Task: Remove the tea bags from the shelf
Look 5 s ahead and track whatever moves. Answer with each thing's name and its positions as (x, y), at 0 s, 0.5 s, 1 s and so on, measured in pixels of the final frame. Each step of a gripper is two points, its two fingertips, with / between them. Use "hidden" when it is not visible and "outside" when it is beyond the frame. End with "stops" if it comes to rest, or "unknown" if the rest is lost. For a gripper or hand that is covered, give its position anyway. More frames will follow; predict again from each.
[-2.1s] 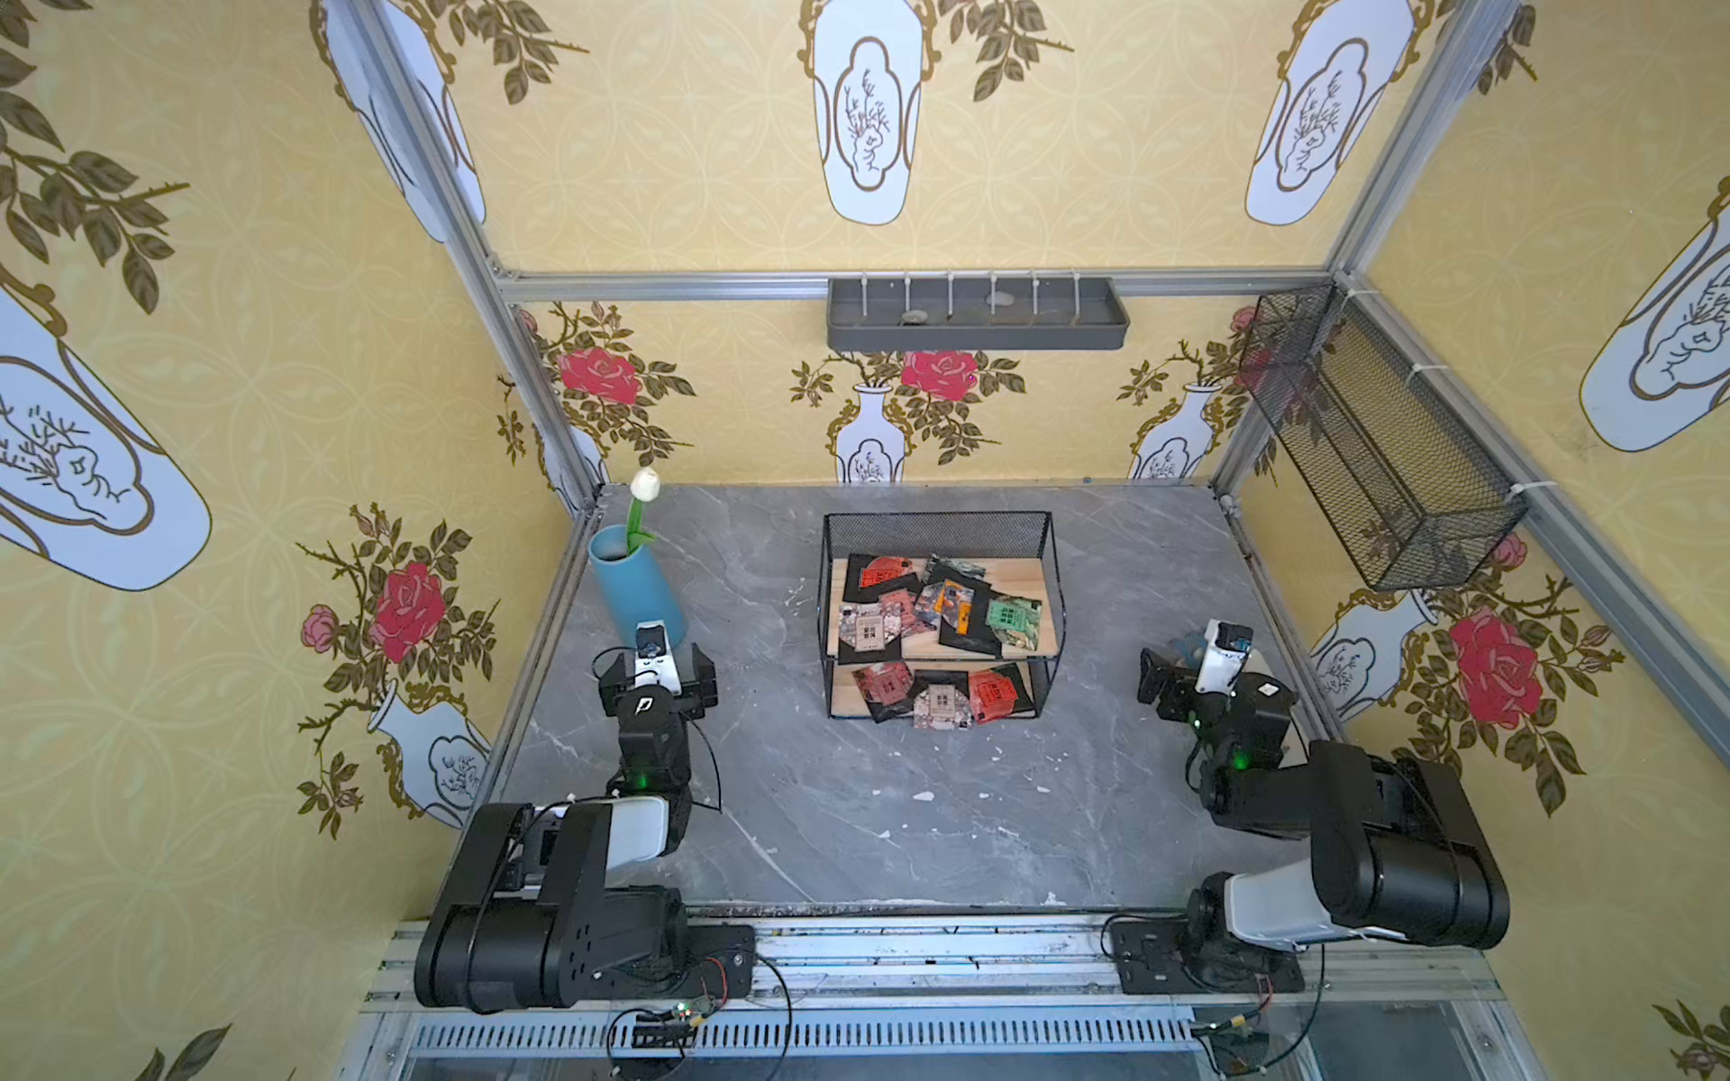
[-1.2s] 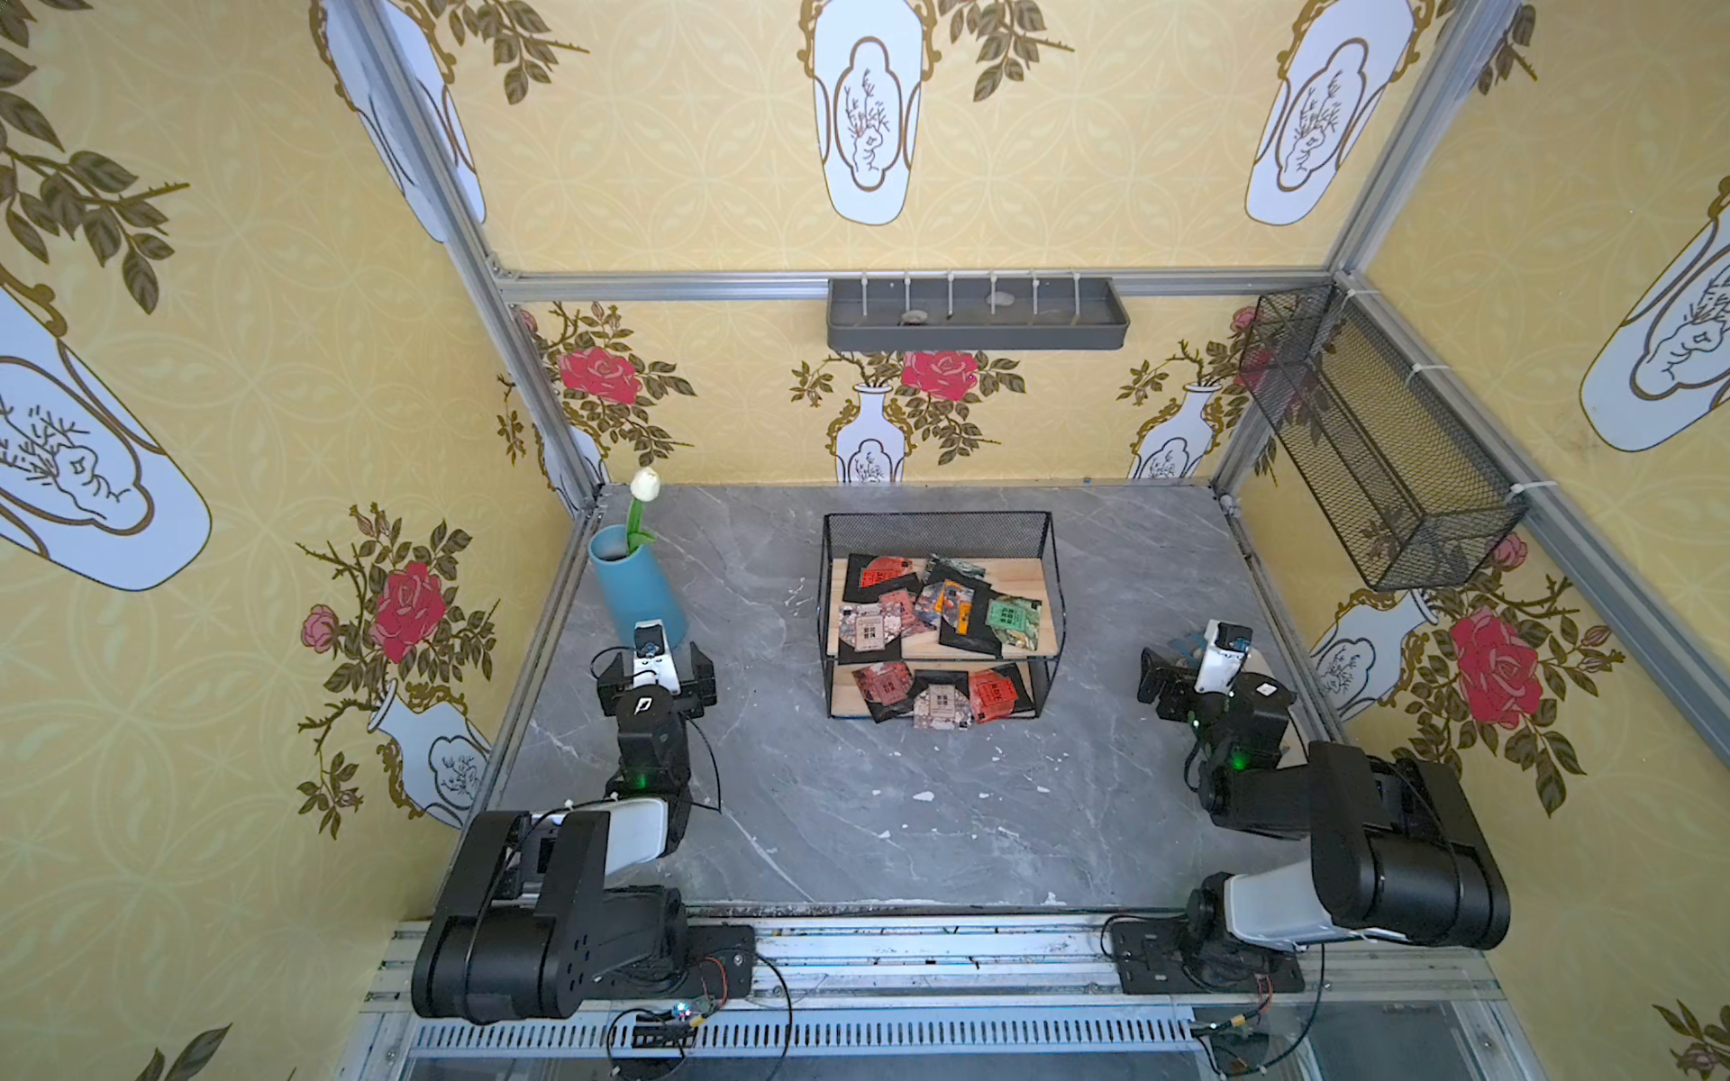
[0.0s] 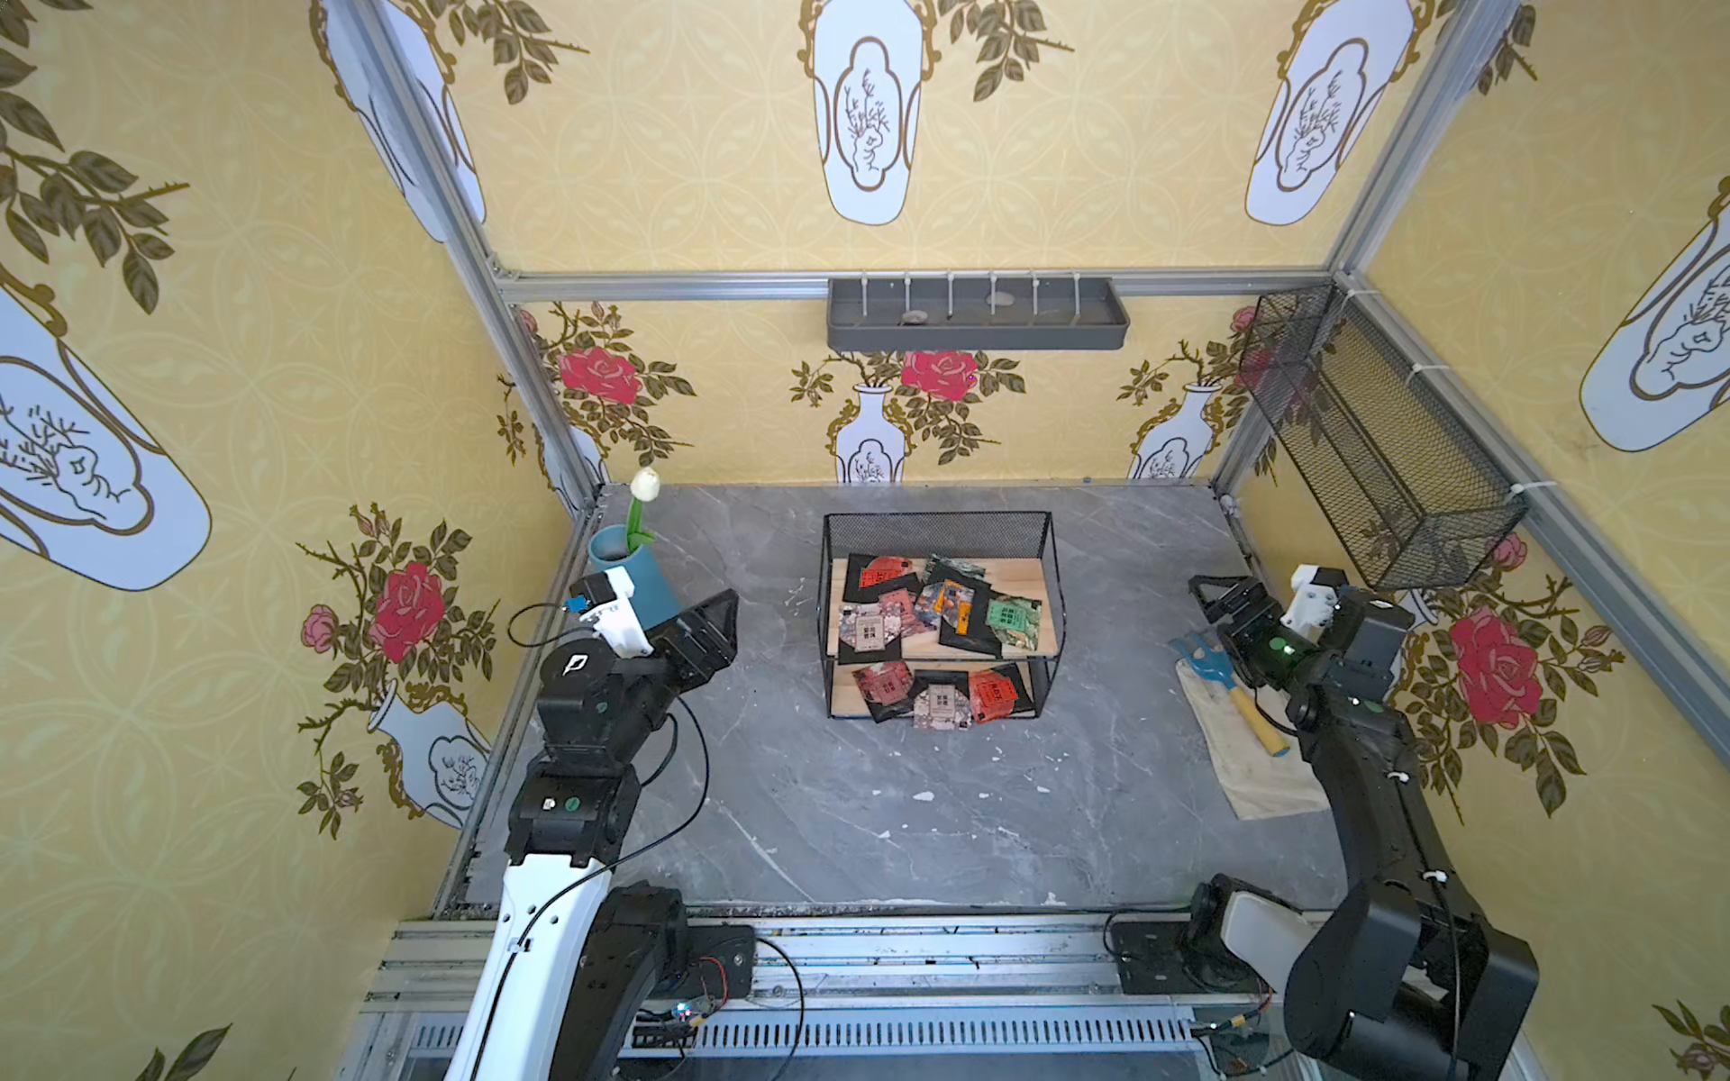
green tea bag: (1011, 619) (1011, 619) (1011, 619) (1011, 619) (1011, 620) (1017, 620) (1025, 619) (1029, 618) (1042, 613) (1083, 606) (1112, 613)
robot's left gripper: (686, 619)/(736, 595) (797, 644)/(836, 643) (853, 673)/(903, 683) (864, 685)/(915, 696) stops
robot's right gripper: (1194, 579)/(1219, 625) (1117, 577)/(1138, 619) (1066, 580)/(1089, 616) (1029, 597)/(1054, 628) (1018, 605)/(1042, 634) (1026, 605)/(1045, 629) (1043, 596)/(1060, 617) (1033, 602)/(1046, 620) (1053, 600)/(1057, 605) (1096, 588)/(1098, 591) (1143, 608)/(1145, 611)

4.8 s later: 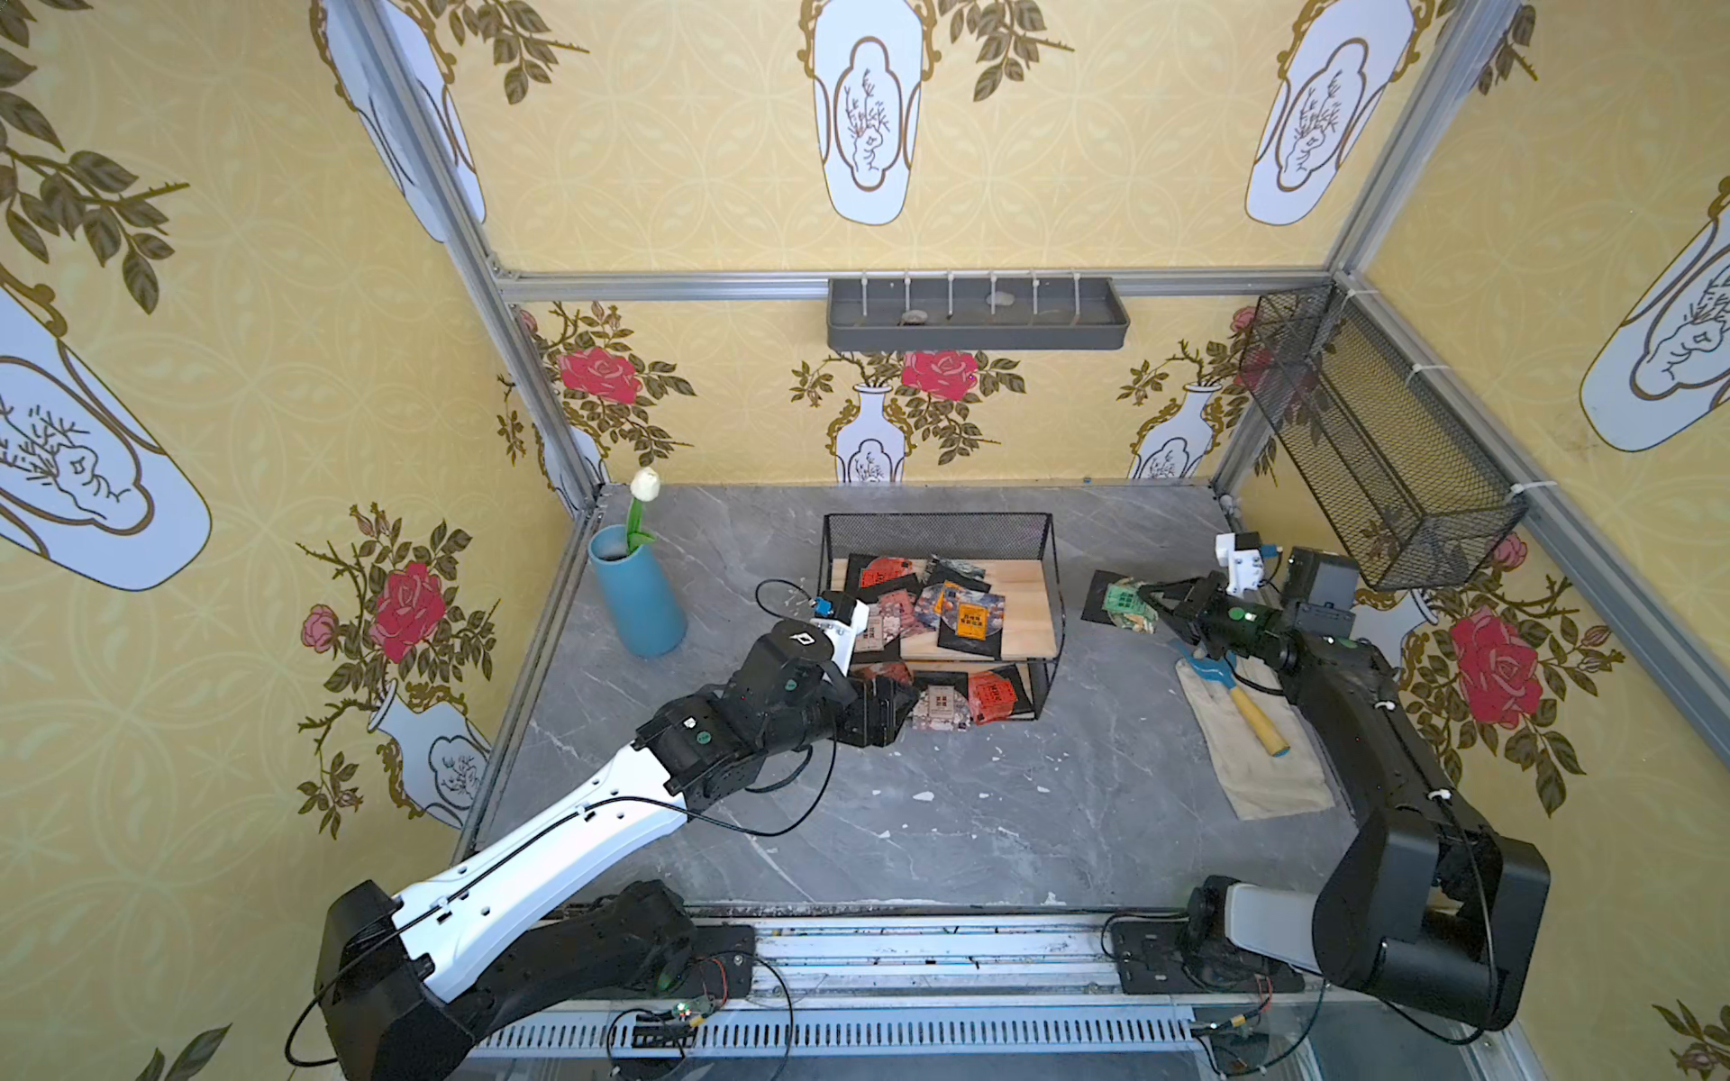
green tea bag: (1122, 603) (1099, 628) (1085, 641) (1079, 646) (1074, 653) stops
robot's left gripper: (867, 685)/(917, 695) (871, 689)/(920, 699) (870, 688)/(919, 699) (868, 685)/(918, 697) (866, 686)/(916, 698) (866, 686)/(916, 699) (864, 685)/(914, 698) (857, 689)/(909, 703) (823, 710)/(877, 720) (797, 726)/(854, 731) (791, 728)/(849, 732)
robot's right gripper: (1140, 591)/(1142, 593) (1120, 622)/(1122, 625) (1090, 632)/(1092, 635) (1085, 639)/(1089, 648) (1075, 646)/(1087, 666) (1062, 654)/(1077, 678) (1065, 650)/(1087, 681) (1077, 635)/(1112, 667) (1055, 648)/(1110, 663) (958, 683)/(1021, 653) (940, 693)/(991, 634)

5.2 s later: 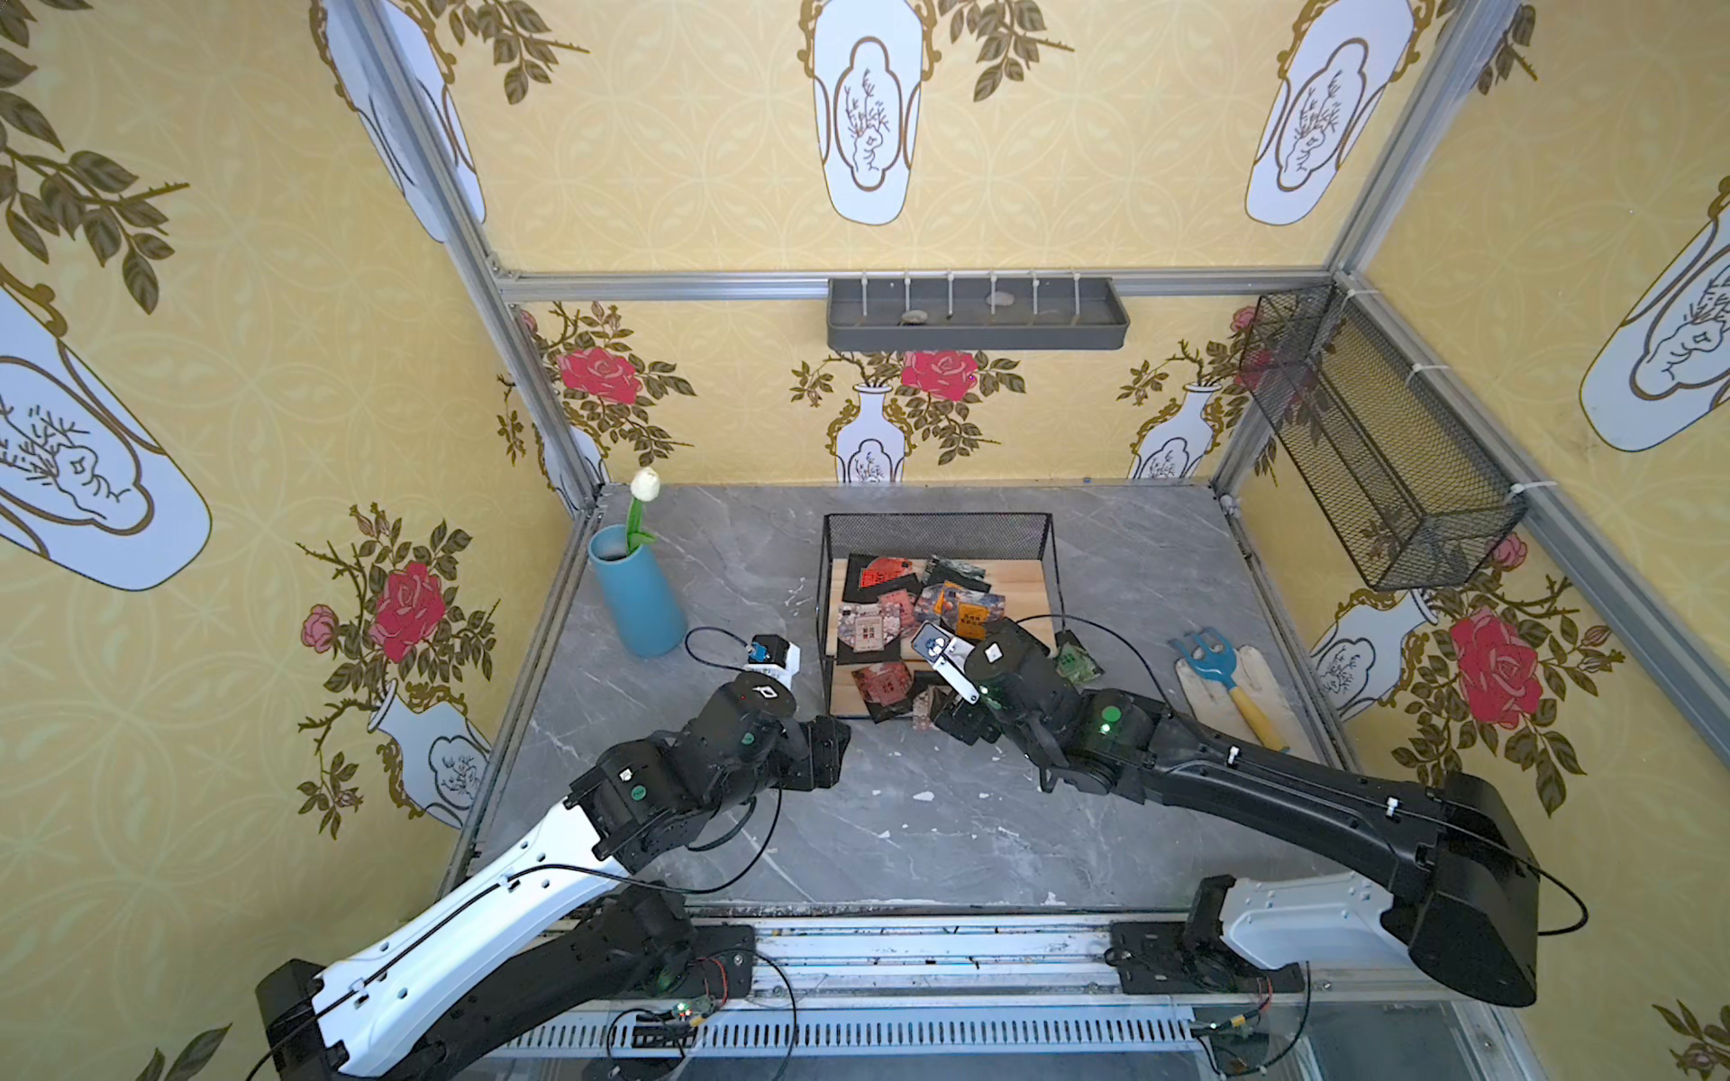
orange and black tea bag: (970, 622) (970, 622) (970, 621) (971, 620) (973, 624) hidden hidden hidden hidden (1173, 632) (1149, 641)
robot's left gripper: (790, 728)/(848, 732) (789, 728)/(847, 731) (787, 727)/(844, 730) (786, 728)/(843, 730) (788, 728)/(844, 730) (789, 729)/(845, 731) (795, 727)/(850, 729) (820, 721)/(874, 725) (843, 720)/(894, 726) stops
robot's right gripper: (940, 688)/(985, 627) (946, 680)/(987, 618) (946, 677)/(982, 619) (948, 669)/(975, 628) (958, 661)/(972, 639) (965, 653)/(971, 644) (972, 636)/(976, 631) (1029, 630)/(1034, 626) (1144, 606)/(1151, 604) (1196, 620)/(1202, 620) (1157, 644)/(1163, 644)

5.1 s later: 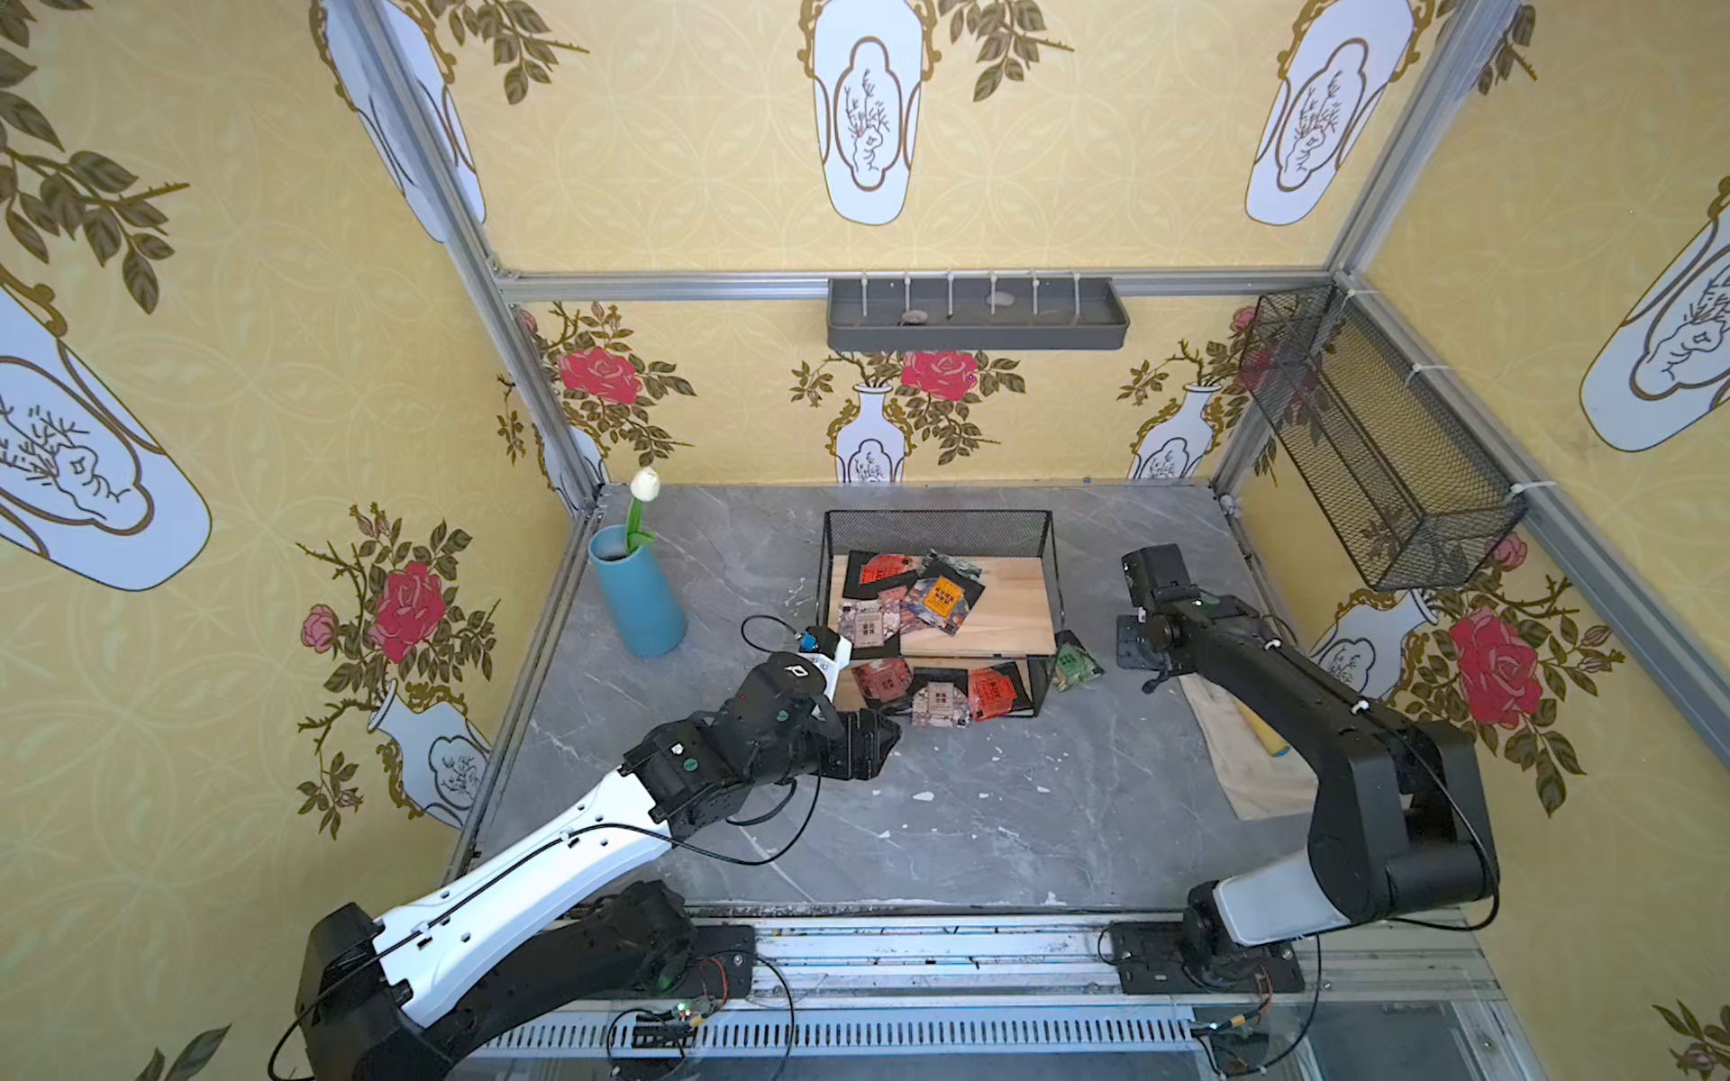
robot's left gripper: (847, 726)/(898, 732) (845, 726)/(896, 732) (845, 726)/(896, 732) (845, 726)/(896, 732) (845, 726)/(896, 731) (832, 729)/(884, 734) (818, 740)/(873, 742) (812, 739)/(868, 740) (783, 750)/(837, 743) (770, 757)/(823, 744) (769, 757)/(822, 744)
robot's right gripper: (1151, 648)/(1156, 648) (1127, 657)/(1137, 657) (1113, 658)/(1135, 660) (1105, 653)/(1139, 655) (1109, 634)/(1150, 638) (1100, 625)/(1159, 625) (1040, 650)/(1105, 629) (981, 679)/(1045, 631) (924, 713)/(963, 644) (883, 705)/(906, 631) (860, 682)/(878, 616)

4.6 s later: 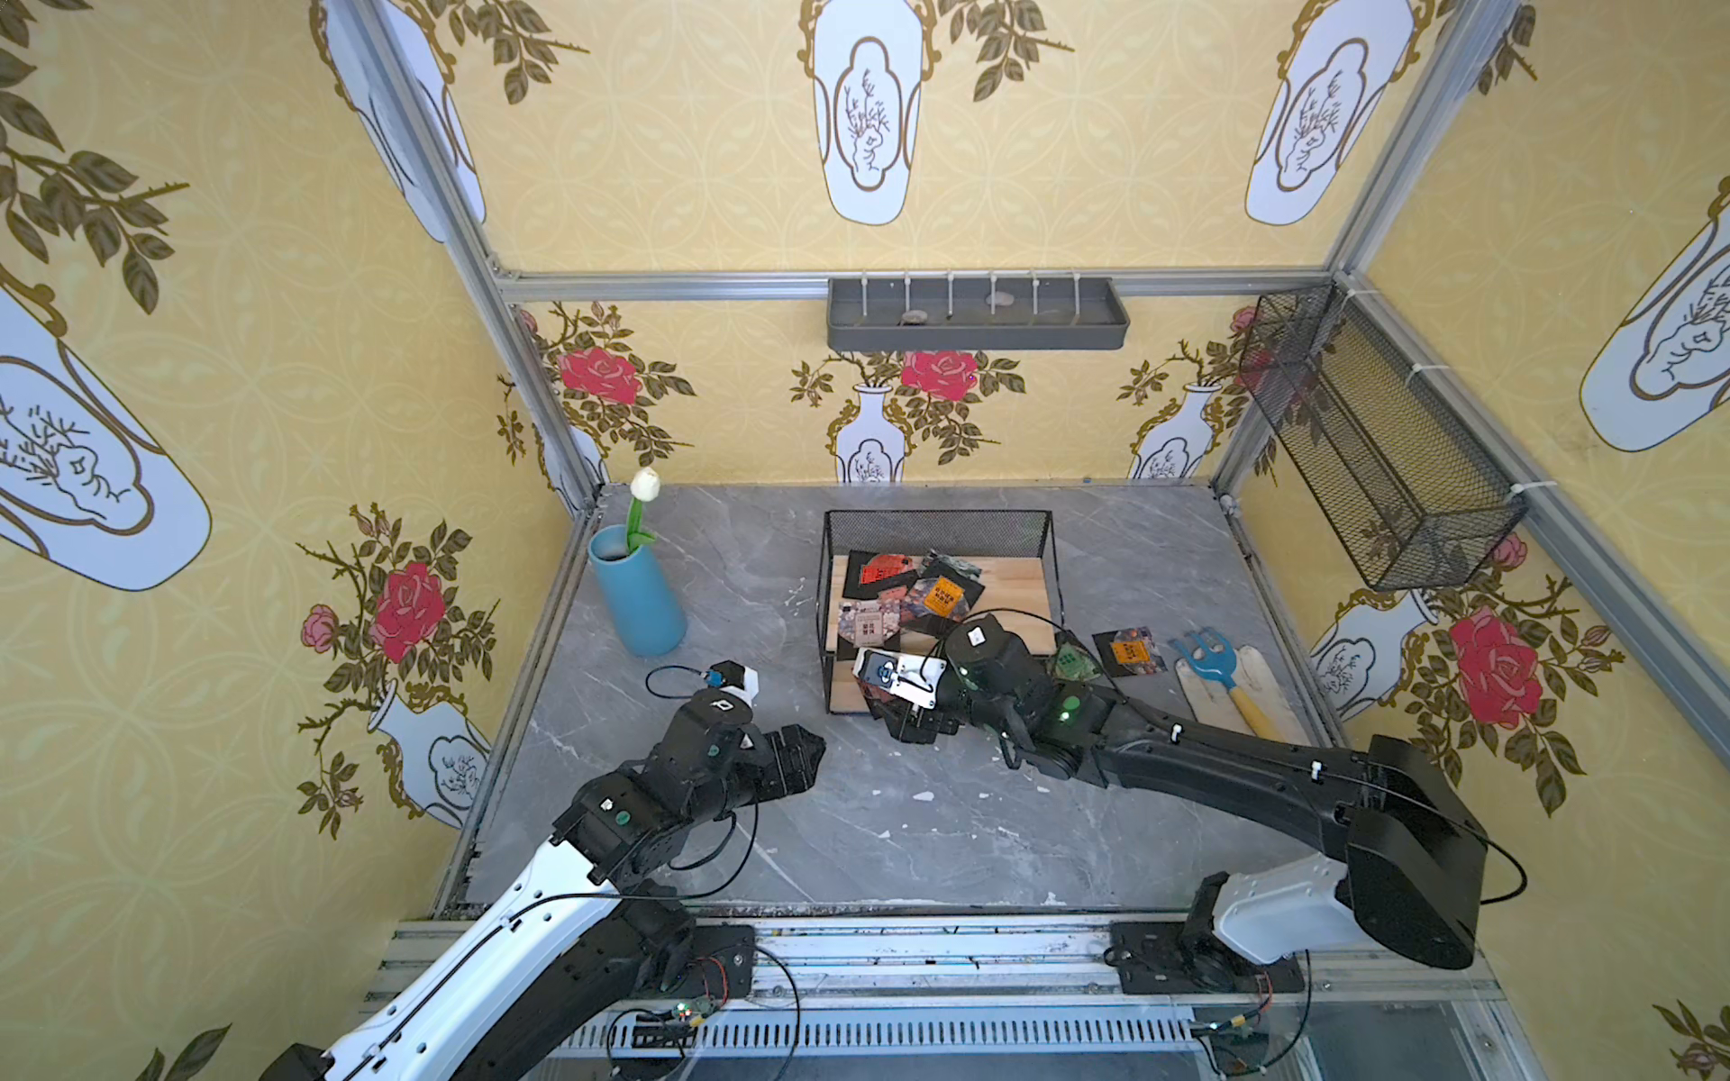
beige and black tea bag: (868, 630) (868, 630) (868, 630) (868, 630) (872, 628) (881, 623) (892, 622) (914, 647) (960, 675) hidden hidden
robot's left gripper: (769, 757)/(822, 744) (769, 757)/(822, 744) (768, 758)/(820, 744) (767, 757)/(819, 743) (768, 757)/(819, 743) (768, 756)/(819, 742) (775, 756)/(826, 743) (794, 756)/(843, 746) (829, 758)/(879, 755) (857, 753)/(905, 753) (864, 752)/(912, 753)
robot's right gripper: (878, 701)/(901, 627) (859, 681)/(876, 617) (859, 671)/(871, 626) (860, 661)/(867, 635) (861, 656)/(866, 638) (870, 645)/(871, 641) (873, 637)/(874, 632) (893, 651)/(895, 646) (943, 680)/(946, 676) (1034, 686)/(1039, 683) (1154, 678)/(1160, 678)

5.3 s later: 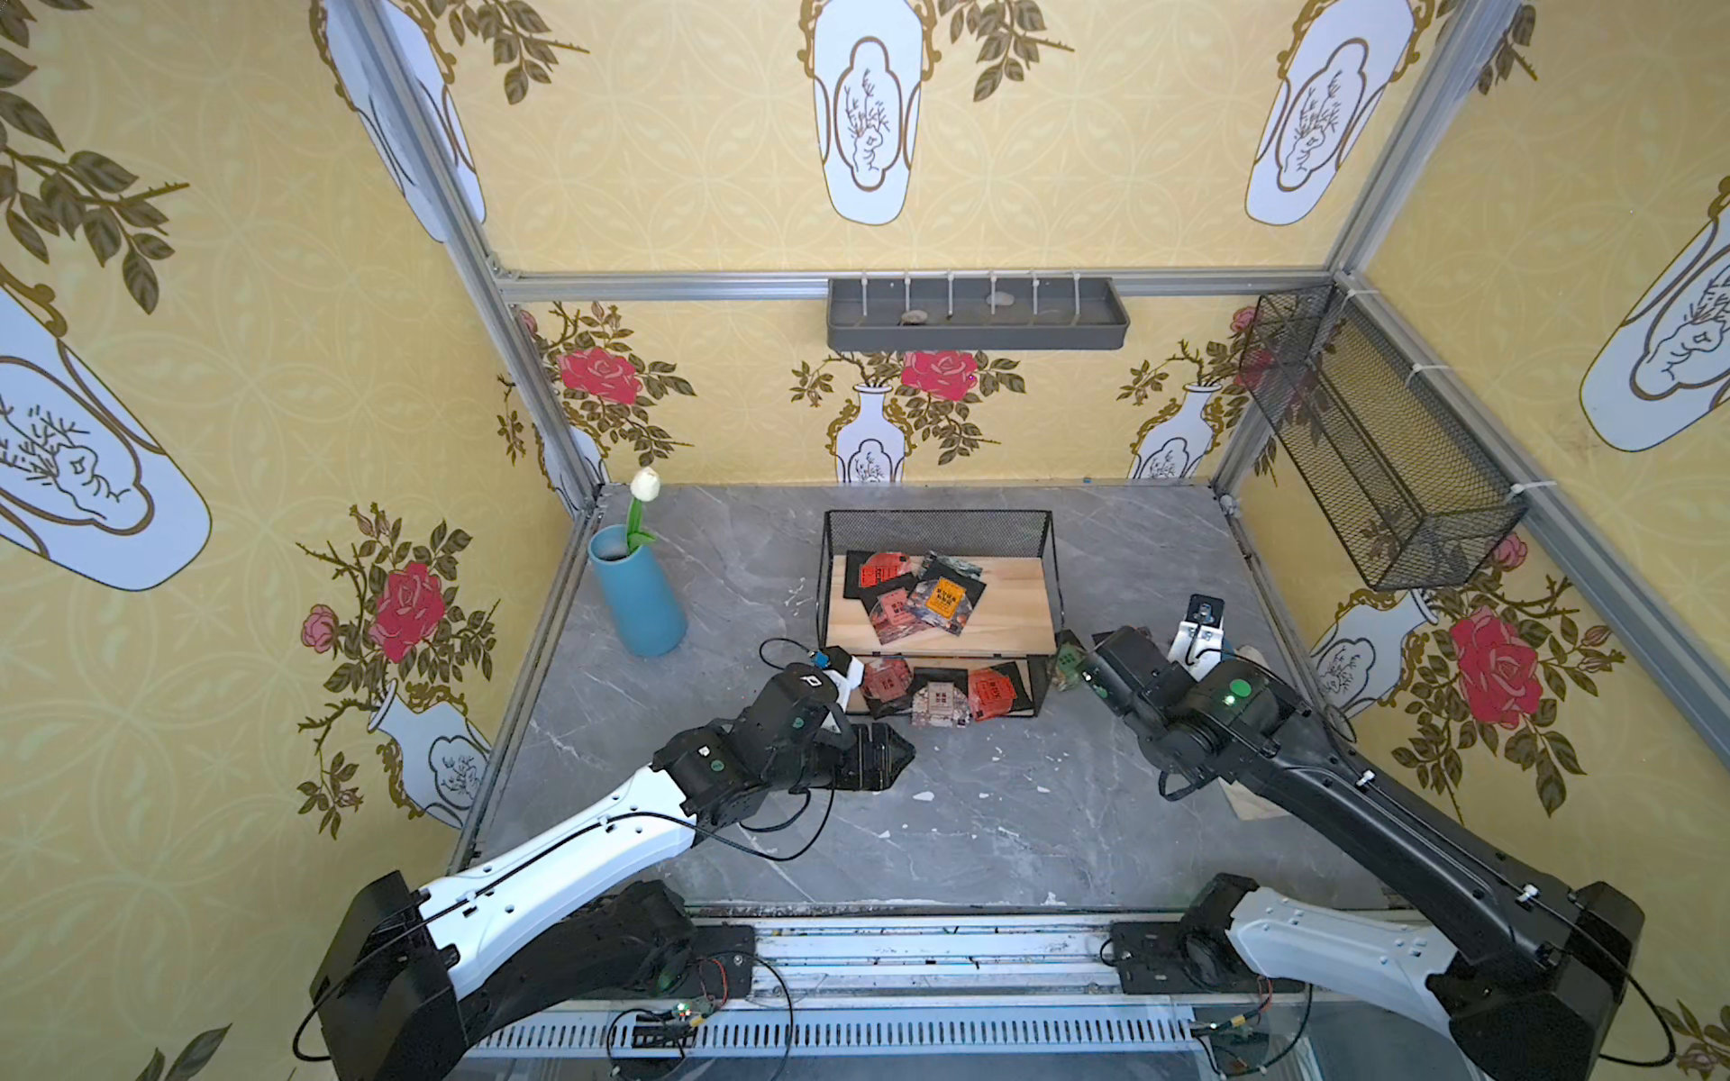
robot's left gripper: (864, 752)/(913, 753) (862, 756)/(910, 757) (858, 756)/(907, 757) (853, 757)/(902, 758) (852, 757)/(900, 758) (849, 754)/(899, 754) (842, 749)/(893, 748) (834, 742)/(887, 742) (807, 732)/(861, 729) (792, 735)/(845, 730) (793, 745)/(846, 738)
robot's right gripper: (1186, 686)/(1191, 688) (1173, 700)/(1176, 701) (1163, 702)/(1167, 704) (1144, 701)/(1161, 708) (1135, 683)/(1161, 696) (1132, 668)/(1166, 685) (1122, 650)/(1168, 671) (1106, 635)/(1164, 654) (1046, 634)/(1116, 630) (974, 624)/(1045, 600) (929, 594)/(995, 572)

